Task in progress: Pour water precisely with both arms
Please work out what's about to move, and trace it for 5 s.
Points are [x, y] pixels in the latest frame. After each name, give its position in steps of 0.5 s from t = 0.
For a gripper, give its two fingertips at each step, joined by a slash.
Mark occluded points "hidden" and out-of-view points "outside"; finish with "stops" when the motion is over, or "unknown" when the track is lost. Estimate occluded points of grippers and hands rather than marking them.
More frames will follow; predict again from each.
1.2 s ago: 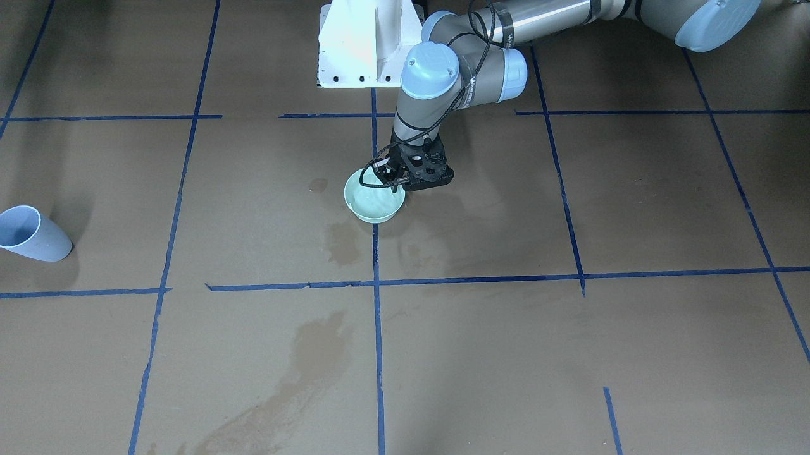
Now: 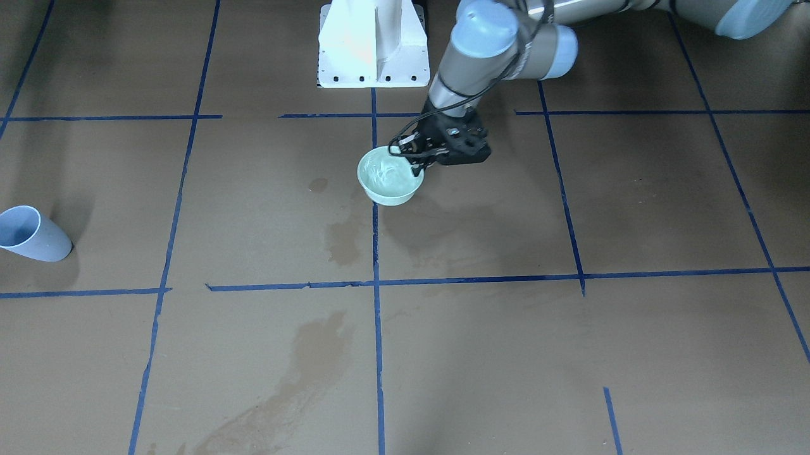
pale green bowl: [390, 176] [454, 173] [519, 170] [583, 167] [618, 173] [647, 178] [656, 183] [663, 188] stops
robot's left gripper: [422, 171]/[421, 171] [479, 160]/[477, 160] [546, 166]/[544, 166] [614, 171]/[613, 171] [652, 180]/[651, 179] [666, 181]/[665, 181] [672, 183]/[671, 183] [688, 187]/[684, 186] [722, 185]/[700, 183] [774, 178]/[741, 169] outside/[782, 173]

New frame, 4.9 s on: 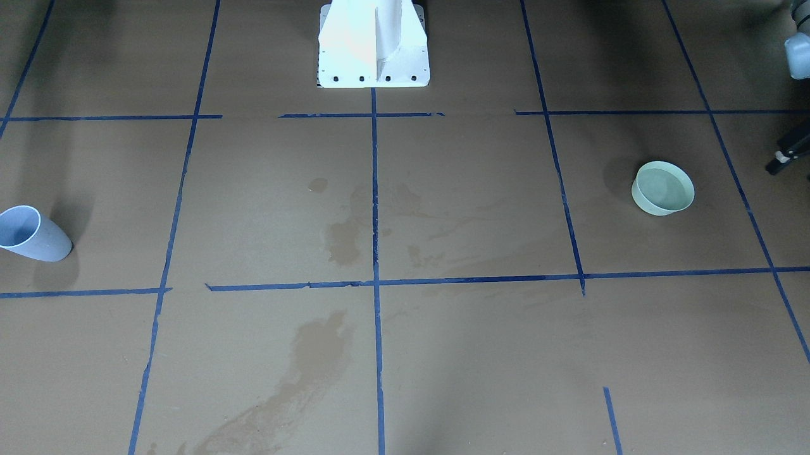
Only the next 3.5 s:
robot's left gripper: [808, 182]/[769, 173] outside outside outside outside outside stops

